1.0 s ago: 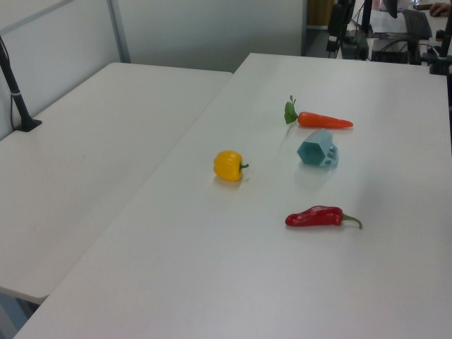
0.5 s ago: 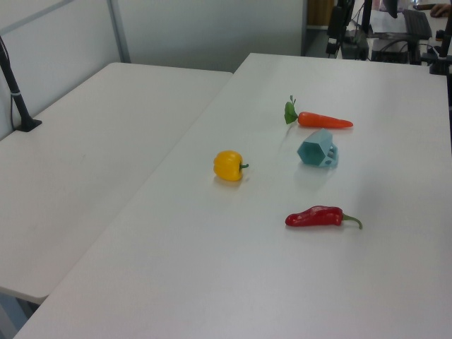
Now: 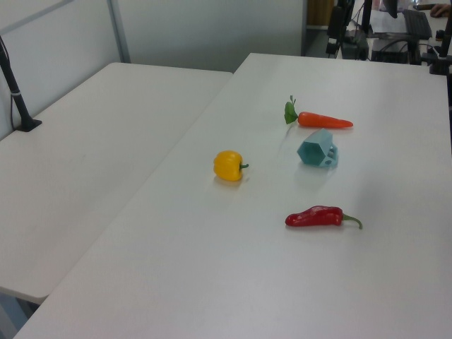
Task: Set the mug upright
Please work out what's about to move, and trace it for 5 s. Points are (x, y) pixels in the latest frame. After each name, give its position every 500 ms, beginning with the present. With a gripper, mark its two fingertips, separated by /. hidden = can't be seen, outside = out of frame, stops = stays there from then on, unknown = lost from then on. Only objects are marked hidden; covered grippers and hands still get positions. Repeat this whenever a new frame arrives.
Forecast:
light blue hexagonal mug: (318, 149) (318, 149) (318, 149) (318, 149) (318, 149) (318, 149) (320, 148) (323, 144) (323, 134) (327, 119) (323, 114)
gripper: (338, 42)/(330, 53) (338, 42)/(330, 53) (339, 47)/(330, 62) (319, 84)/(303, 107) (310, 119)/(297, 145) (313, 135)/(304, 162) (324, 125)/(315, 152) (326, 125)/(321, 142) (328, 128)/(327, 130) (329, 118)/(328, 119) (321, 115)/(321, 116)

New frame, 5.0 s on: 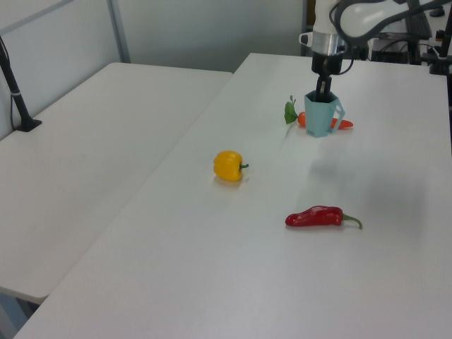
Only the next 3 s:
light blue hexagonal mug: (323, 114) (320, 133) (321, 144) stops
gripper: (320, 116)/(319, 117) (317, 134)/(317, 135) (318, 145)/(318, 147) (315, 129)/(314, 141) (331, 68)/(328, 78) (349, 39)/(337, 47) (340, 37)/(332, 45)

